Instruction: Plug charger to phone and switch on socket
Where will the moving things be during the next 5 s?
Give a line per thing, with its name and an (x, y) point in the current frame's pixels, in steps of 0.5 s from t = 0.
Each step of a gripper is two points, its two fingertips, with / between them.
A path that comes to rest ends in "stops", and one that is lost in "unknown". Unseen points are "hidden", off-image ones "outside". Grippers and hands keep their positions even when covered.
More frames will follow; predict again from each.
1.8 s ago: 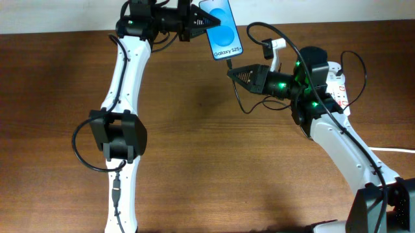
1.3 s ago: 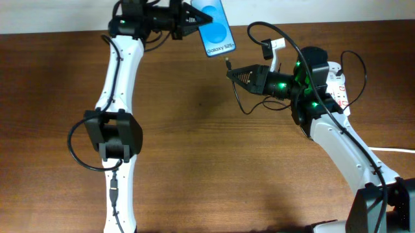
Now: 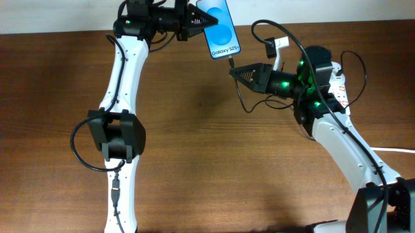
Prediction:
blue-screen smartphone: (219, 27) (222, 28) (222, 28) (222, 28) (223, 29) (224, 29) (223, 30) (223, 30) (220, 68) (217, 83) (213, 93)
black charger cable: (290, 107) (290, 107) (290, 107) (290, 107) (290, 107) (290, 107) (290, 107) (290, 108) (292, 119) (293, 116) (294, 114)
robot's left gripper: (216, 22)/(216, 21) (220, 22)/(220, 22) (220, 23)/(220, 23) (220, 23)/(220, 23) (222, 23)/(222, 23) (222, 23)/(222, 23) (222, 24)/(222, 23) (221, 24)/(221, 24) (218, 63)/(218, 63) (213, 87)/(213, 87) (205, 93)/(213, 87)
robot's right gripper: (232, 71)/(232, 71) (232, 72)/(232, 72) (232, 72)/(232, 72) (233, 71)/(233, 71) (233, 71)/(233, 71) (234, 71)/(234, 71) (233, 73)/(234, 73) (246, 65)/(249, 67) (273, 57)/(273, 61) (267, 64)/(269, 69) (267, 64)/(270, 69)

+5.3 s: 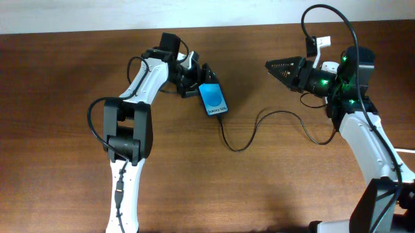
robot's left gripper: (202, 93)/(218, 82) (193, 95)/(214, 83) (177, 94)/(202, 85) (170, 93)/(195, 86) (162, 89)/(188, 83) (158, 86)/(185, 80) (157, 81)/(184, 75) (156, 78)/(184, 73) (151, 65)/(181, 60) (131, 50)/(165, 42) (115, 45)/(149, 34)
robot's right gripper: (267, 64)/(270, 69) (267, 65)/(270, 70) (266, 68)/(269, 74) (268, 68)/(271, 74) (271, 67)/(274, 74) (271, 67)/(274, 74) (271, 67)/(274, 74) (271, 67)/(274, 74) (270, 67)/(274, 75) (270, 66)/(275, 73) (274, 82)/(290, 95)

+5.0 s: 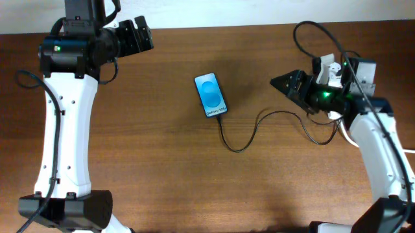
robot's right gripper: (274, 82)/(290, 95) (328, 58)/(358, 71) outside outside (414, 82)/outside (402, 78)/outside (377, 68)/(402, 88) (392, 71)/outside (354, 82)/(375, 98) (345, 87)/(367, 102) (343, 88)/(365, 102)

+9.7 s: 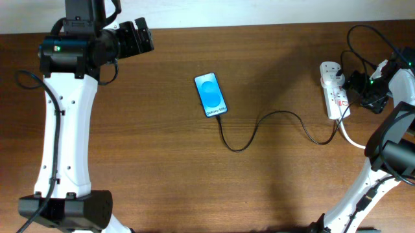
robot's right gripper: (339, 89)/(361, 105) (347, 84)/(369, 101) (406, 47)/outside (346, 14)/(382, 19) (293, 19)/(328, 13) (292, 19)/(328, 13) (305, 14)/(345, 9) outside (313, 7)/outside (316, 79)/(367, 67) (297, 132)/(337, 124)

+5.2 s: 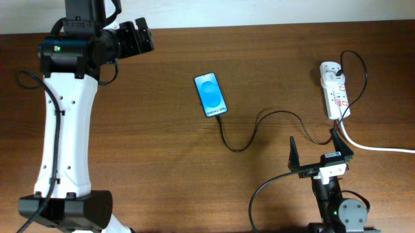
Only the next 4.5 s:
robot's left gripper: (115, 47)/(149, 36) (115, 47)/(149, 36) (115, 47)/(149, 36) (107, 49)/(142, 38) (95, 63)/(134, 70) (93, 122)/(131, 126) (103, 147)/(138, 151) stops
robot's right gripper: (293, 136)/(331, 129) (289, 143)/(323, 136) stops

